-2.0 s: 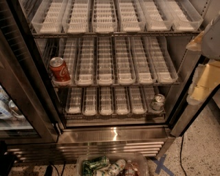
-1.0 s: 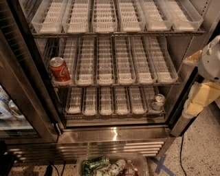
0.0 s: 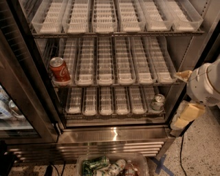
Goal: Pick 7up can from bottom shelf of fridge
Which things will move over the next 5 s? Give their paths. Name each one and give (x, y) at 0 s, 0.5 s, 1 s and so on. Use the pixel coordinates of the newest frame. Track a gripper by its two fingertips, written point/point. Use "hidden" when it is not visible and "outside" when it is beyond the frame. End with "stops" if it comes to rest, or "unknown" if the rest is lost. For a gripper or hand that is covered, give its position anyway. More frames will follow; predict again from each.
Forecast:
robot gripper: (174, 75)/(171, 127) (171, 81)/(167, 130) (167, 87)/(163, 133) (166, 94)/(160, 138) (170, 105)/(158, 146) (171, 110)/(157, 147) (171, 111)/(156, 148) (172, 109)/(153, 142) (173, 107)/(151, 137) (173, 106)/(148, 133) (173, 105)/(147, 131)

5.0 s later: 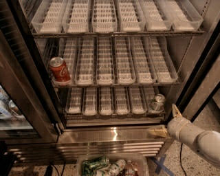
robot gripper: (173, 105)/(147, 131) (175, 103)/(147, 126) (175, 102)/(147, 124) (174, 102)/(147, 124) (173, 102)/(147, 123) (172, 102)/(147, 123) (172, 102)/(147, 122) (172, 102)/(147, 121) (172, 102)/(147, 120) stops

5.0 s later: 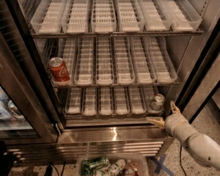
robot gripper: (172, 101)/(146, 118) (175, 104)/(148, 124) (178, 106)/(151, 130) (182, 112)/(152, 135) (182, 114)/(151, 137) (181, 118)/(150, 141) (179, 118)/(148, 140) (176, 115)/(146, 134) (176, 114)/(145, 134) (176, 113)/(144, 133) (174, 111)/(142, 130)

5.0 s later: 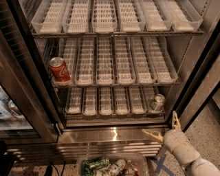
robot gripper: (174, 111)/(142, 130) (174, 110)/(143, 126) (173, 109)/(145, 123) (172, 109)/(146, 121) (172, 109)/(147, 119) (171, 108)/(148, 118) (171, 109)/(147, 118) (170, 107)/(147, 115) (169, 105)/(146, 113) (168, 103)/(146, 111) (168, 102)/(147, 108)

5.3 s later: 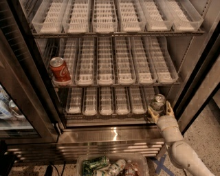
7up can: (157, 103) (157, 103) (157, 103) (157, 103) (157, 103) (157, 103) (157, 103) (157, 102) (157, 101) (158, 99) (159, 96)
robot gripper: (167, 101)/(148, 106) (167, 100)/(148, 105) (167, 98)/(148, 102) (167, 97)/(148, 101) (166, 98)/(147, 102) (165, 99)/(149, 101) (165, 99)/(149, 102) (165, 99)/(149, 101) (165, 98)/(149, 100) (165, 96)/(149, 99) (167, 93)/(150, 96)

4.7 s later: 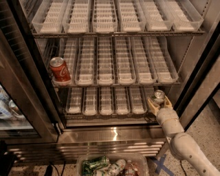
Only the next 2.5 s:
7up can: (158, 98) (159, 96) (155, 100) (147, 108) (137, 116) (130, 121)
robot gripper: (165, 96)/(148, 98) (167, 93)/(150, 96) (162, 97)/(146, 102) (154, 104)/(139, 112) (142, 109)/(129, 123) (134, 113)/(123, 131)

